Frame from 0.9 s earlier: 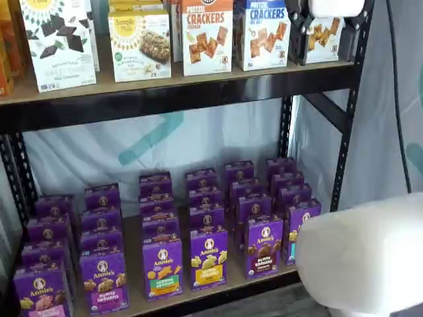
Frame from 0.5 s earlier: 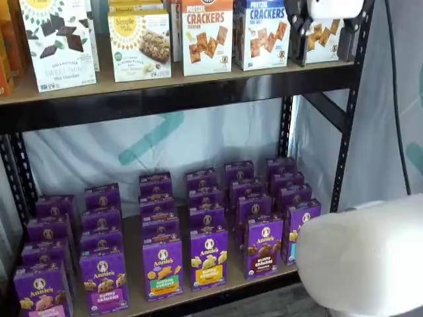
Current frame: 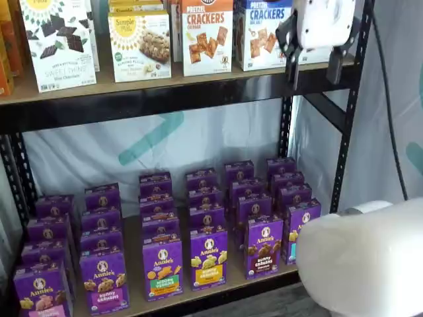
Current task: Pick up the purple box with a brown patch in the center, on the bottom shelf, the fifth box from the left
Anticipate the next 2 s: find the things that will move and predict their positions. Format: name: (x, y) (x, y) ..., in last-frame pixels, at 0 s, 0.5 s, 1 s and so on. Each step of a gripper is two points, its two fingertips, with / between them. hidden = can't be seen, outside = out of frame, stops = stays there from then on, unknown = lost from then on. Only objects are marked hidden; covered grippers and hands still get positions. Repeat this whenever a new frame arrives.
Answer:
black two-finger gripper: (293, 88)/(334, 83) (282, 139)/(320, 134) (275, 178)/(310, 174) (267, 217)/(299, 212) (259, 238)/(290, 232)

